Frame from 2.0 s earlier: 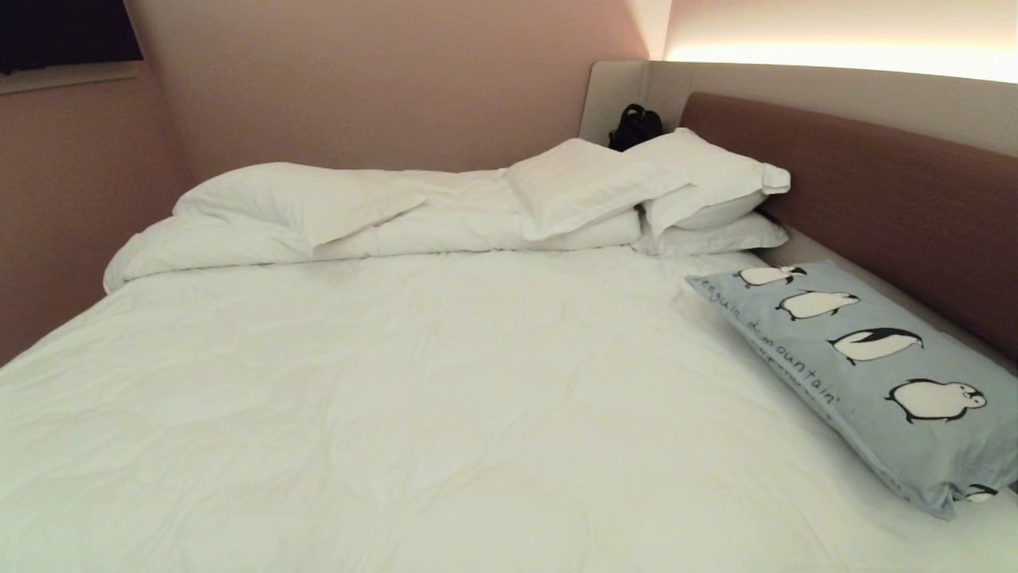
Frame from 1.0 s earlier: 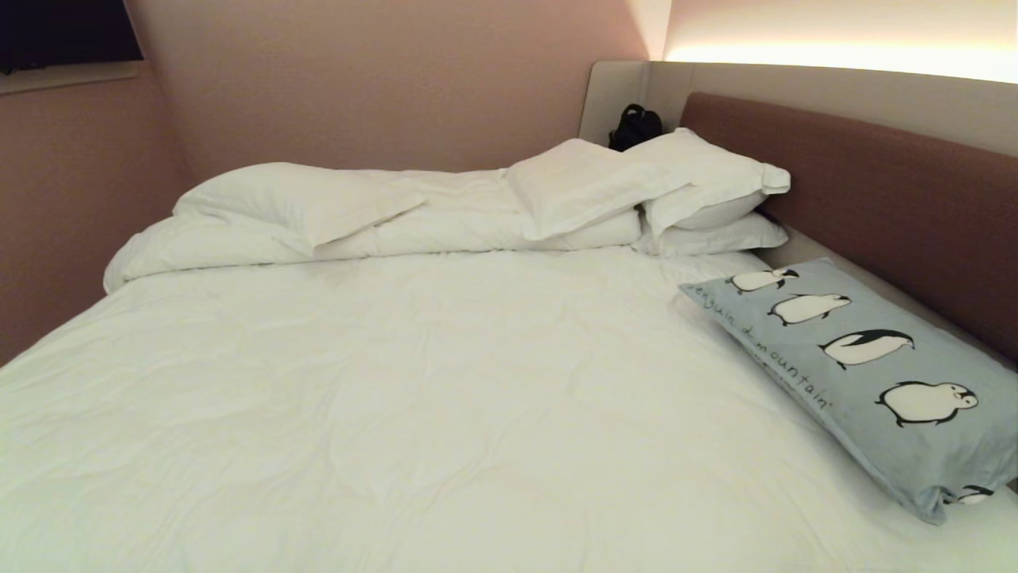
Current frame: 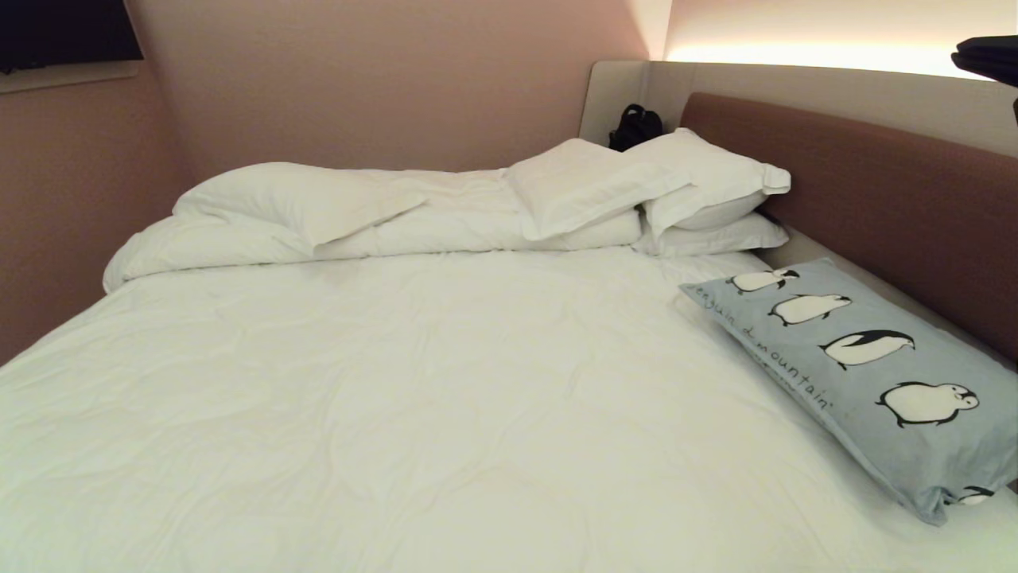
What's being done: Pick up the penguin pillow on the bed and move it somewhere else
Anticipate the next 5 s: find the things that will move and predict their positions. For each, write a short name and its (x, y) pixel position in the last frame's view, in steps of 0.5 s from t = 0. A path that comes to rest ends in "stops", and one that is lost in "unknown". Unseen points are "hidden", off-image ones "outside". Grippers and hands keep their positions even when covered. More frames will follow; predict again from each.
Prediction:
robot's right gripper: (981, 58) (998, 37) (1014, 20) (1014, 6) outside outside outside outside outside outside outside

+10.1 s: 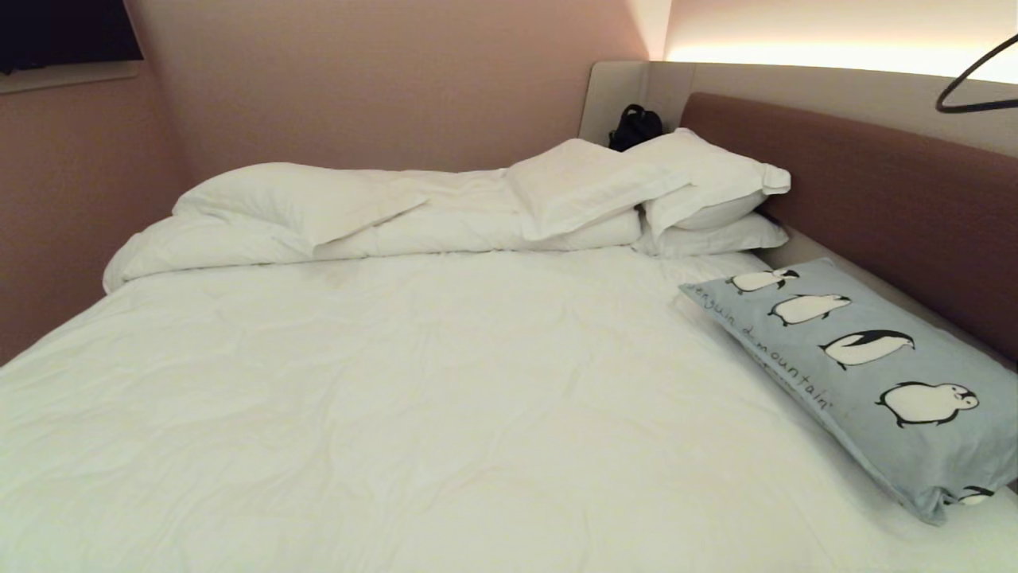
robot's right gripper: outside outside (954, 138) (960, 226) (965, 344) (971, 477) (983, 513) (1000, 492) (976, 496) (946, 492) (925, 482)

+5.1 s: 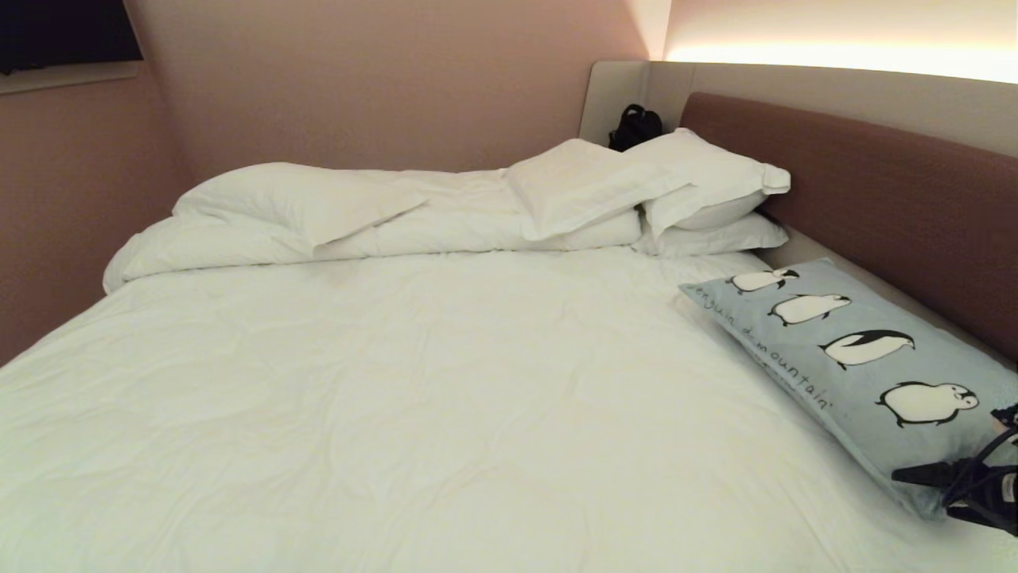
robot's right gripper: (923, 481) (912, 476) (912, 476) (903, 476) (890, 473) (882, 473) (878, 471) (881, 469) (892, 476) (890, 372) (812, 318)

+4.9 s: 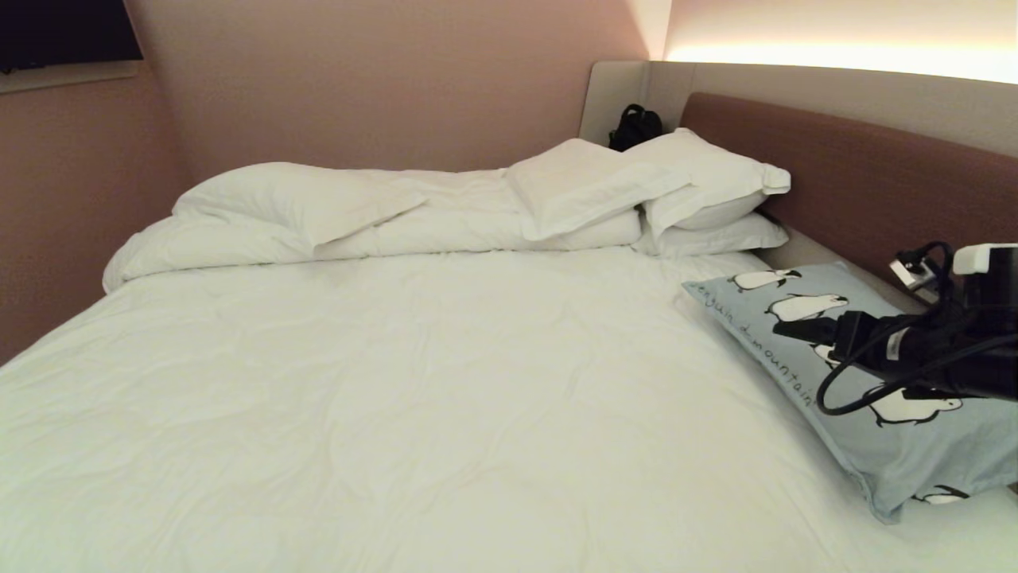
robot's right gripper: (813, 337) (868, 288) (999, 322) outside outside outside outside outside outside outside outside

